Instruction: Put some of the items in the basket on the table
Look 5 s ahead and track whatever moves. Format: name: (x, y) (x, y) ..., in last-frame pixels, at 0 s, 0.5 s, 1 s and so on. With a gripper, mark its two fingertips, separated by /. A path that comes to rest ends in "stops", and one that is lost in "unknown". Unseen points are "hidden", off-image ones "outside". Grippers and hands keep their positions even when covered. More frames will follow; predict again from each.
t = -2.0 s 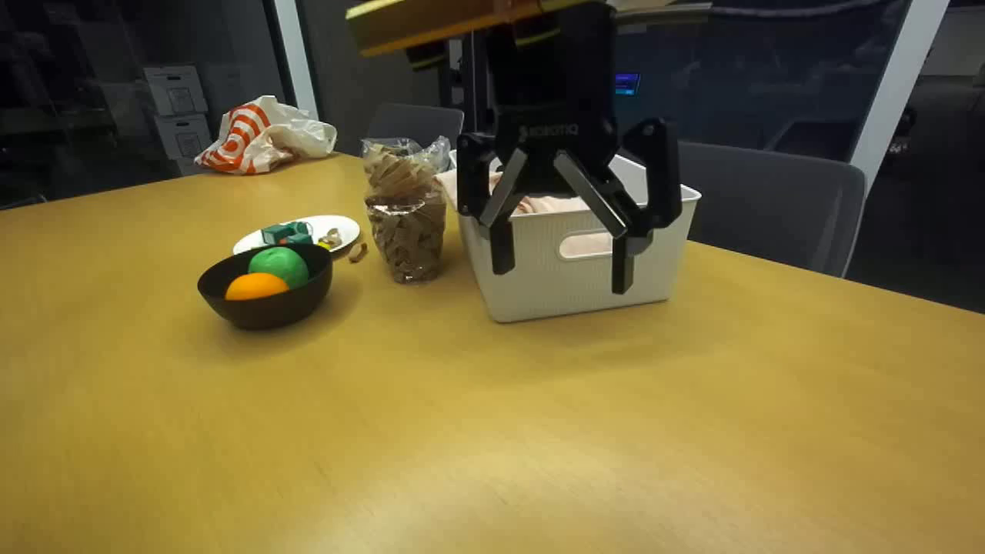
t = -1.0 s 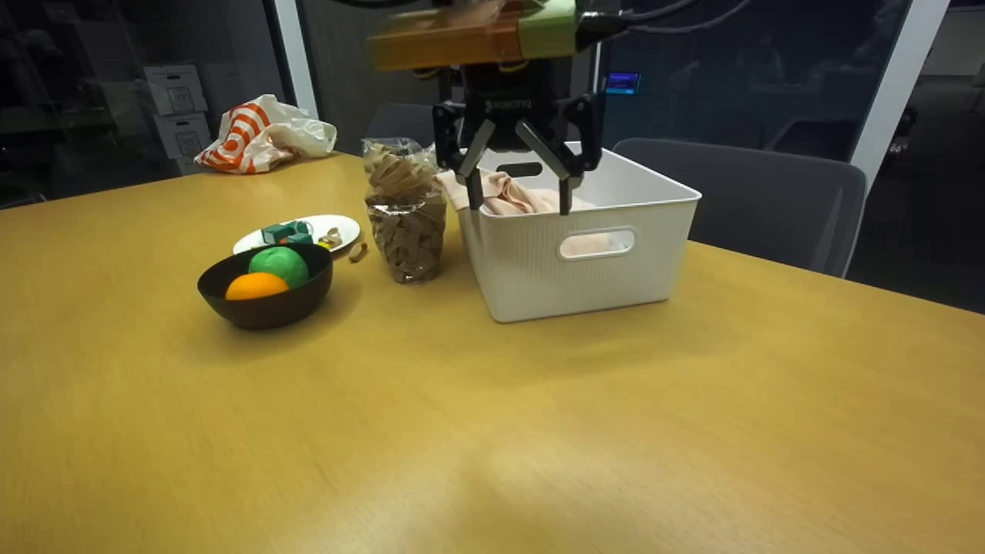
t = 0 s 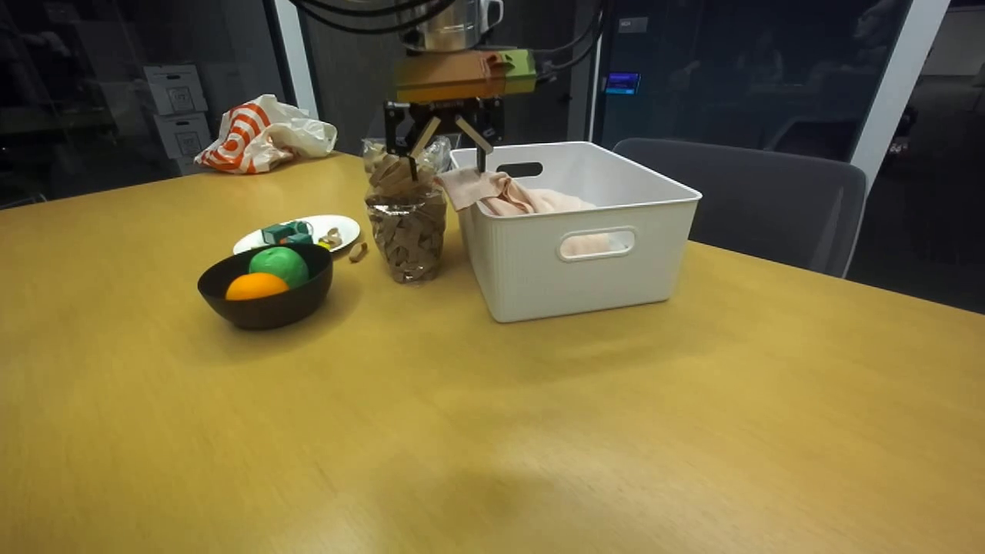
pale pink printed shirt: (542, 215) (543, 215) (542, 215) (539, 213) (549, 200) (551, 212) (561, 196) (573, 173) (612, 142) (767, 168) (900, 446)
gripper: (479, 171)/(418, 180) (485, 186)/(432, 201) (462, 188)/(439, 192) (459, 186)/(454, 187) (482, 165)/(476, 166) (474, 181)/(468, 182) (475, 184)/(472, 184) (528, 153)/(524, 153) (660, 5)/(653, 8) outside outside

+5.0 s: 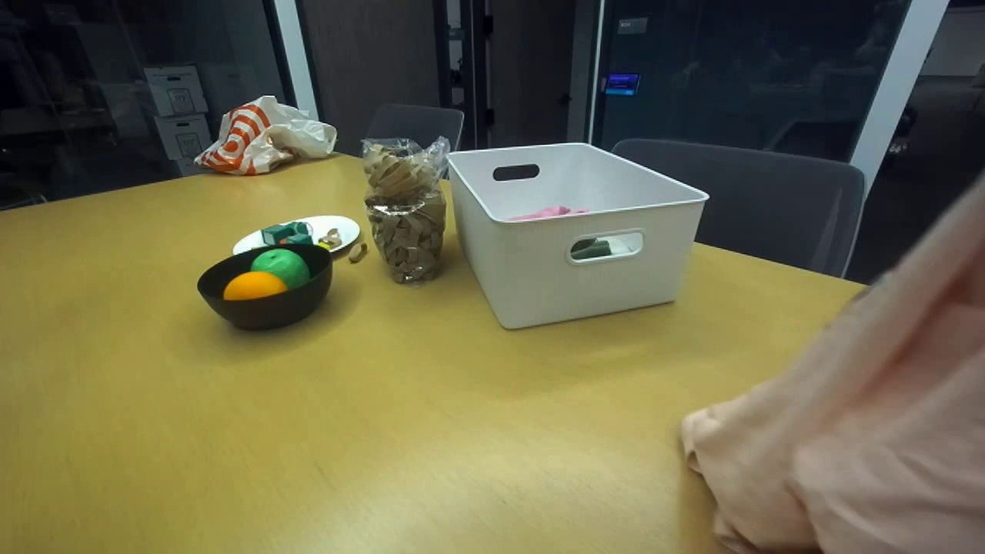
pale pink printed shirt: (900, 446) (908, 374) (757, 335) (767, 359) (819, 357) (785, 435) stops
gripper: outside outside (718, 70)/(710, 71) (882, 115)/(870, 118) outside (875, 75)/(767, 124) (690, 69)/(606, 98) (559, 111)/(498, 116) (570, 179)/(513, 177) (555, 230)/(501, 222) (558, 242)/(506, 232)

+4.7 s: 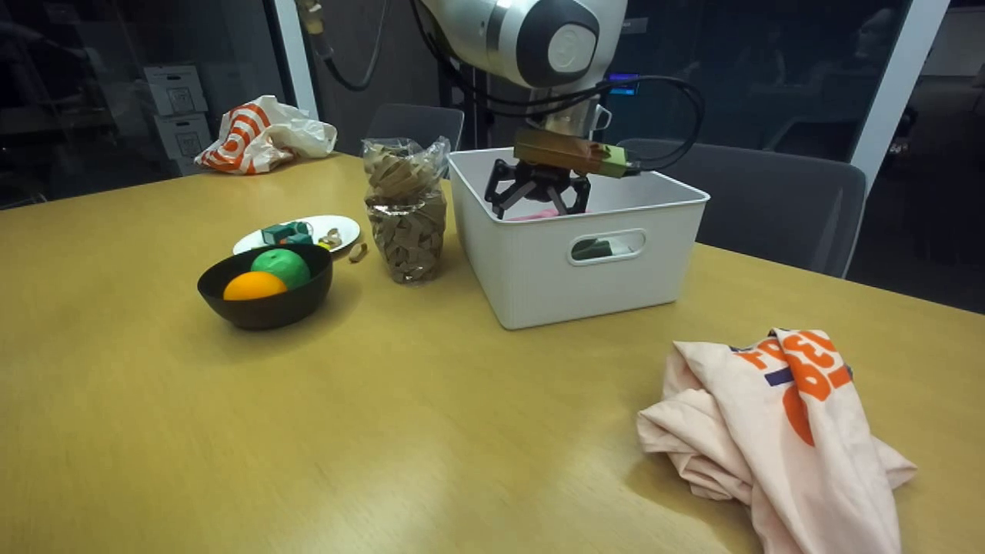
red plush fruit with green leaves: (591, 254) (591, 254) (591, 254) (591, 255) (592, 259) (594, 264) (595, 263) (596, 257) (600, 230) (624, 168) (656, 107)
gripper: (554, 240)/(501, 231) (563, 241)/(511, 232) (584, 252)/(528, 243) (588, 267)/(532, 255) (585, 286)/(527, 268) (597, 300)/(545, 288) (598, 289)/(580, 288) (612, 256)/(609, 256) (627, 192)/(623, 192) (644, 126)/(640, 127) (680, 35)/(674, 37)

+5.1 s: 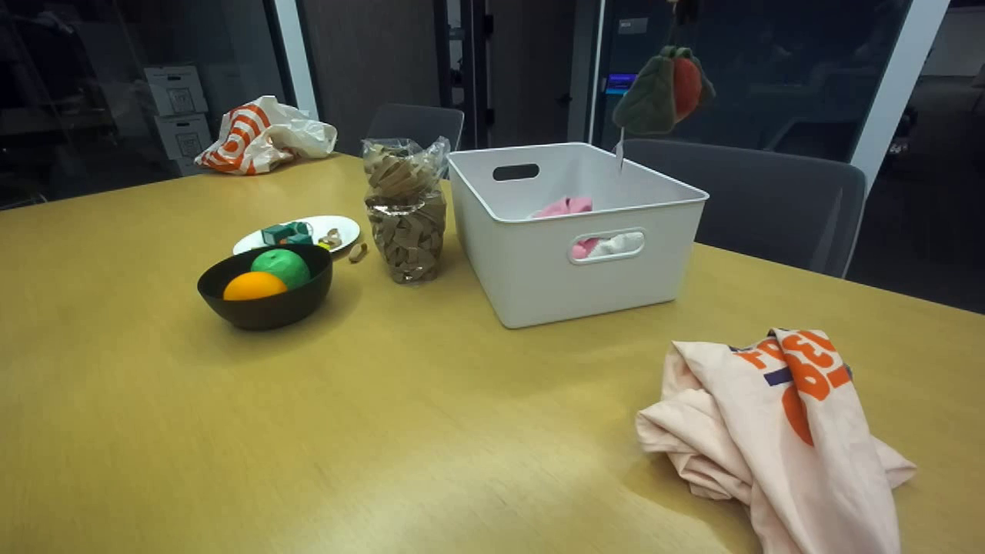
red plush fruit with green leaves: (665, 91) (679, 104) (550, 179) (432, 240) (357, 261) (301, 265) (274, 255) (277, 257) (294, 257) stops
gripper: (694, 18)/(688, 20) (709, 11)/(701, 13) (579, 104)/(571, 104) (422, 173)/(415, 172) (334, 200)/(327, 198) (299, 199)/(291, 198) (263, 193)/(256, 192) (261, 199)/(255, 200) (289, 197)/(256, 202) (397, 166)/(341, 183) (541, 185)/(470, 203)

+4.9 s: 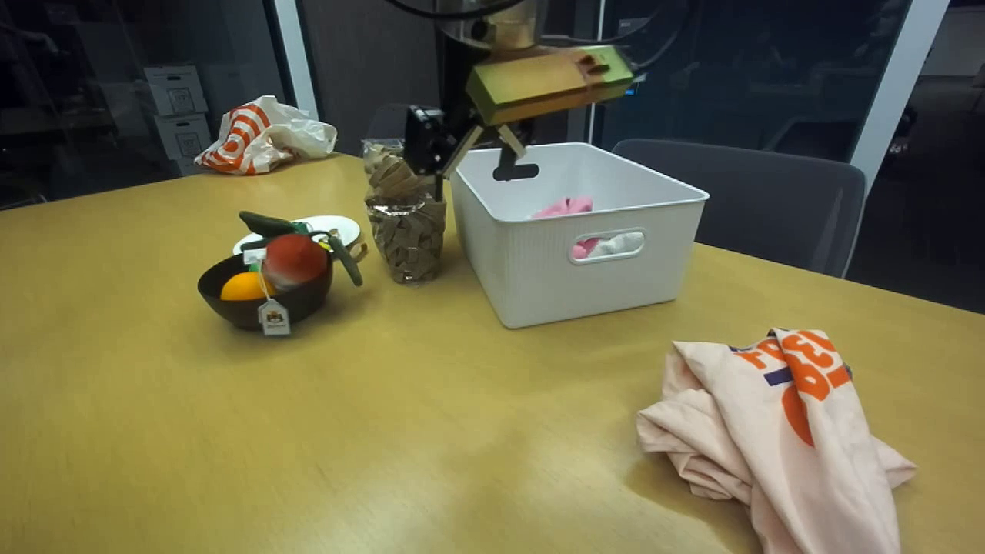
pale pink printed shirt: (785, 435) (785, 435) (785, 435) (814, 447) (837, 454) (836, 454) (836, 454) (839, 455) (840, 457) (747, 441) (606, 412)
gripper: (504, 180)/(440, 199) (639, 213)/(557, 234) (731, 291)/(643, 320) (913, 390)/(787, 422) (816, 338)/(768, 353) (793, 350)/(741, 362) (797, 375)/(691, 393) (799, 399)/(733, 406) (771, 411)/(764, 412) (677, 365)/(670, 364) (569, 344)/(563, 342)

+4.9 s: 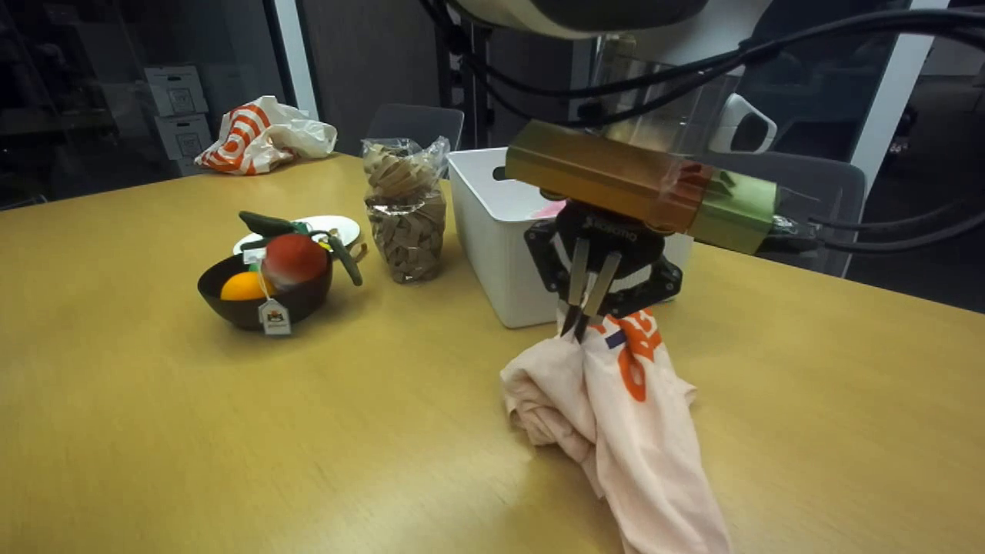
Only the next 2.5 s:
pale pink printed shirt: (619, 422) (520, 349) (421, 275) (337, 241) (362, 349) (397, 421)
gripper: (576, 343)/(571, 341) (571, 283)/(564, 281) (460, 136)/(452, 133) (328, 87)/(321, 84) (373, 239)/(368, 236) (463, 339)/(413, 318)

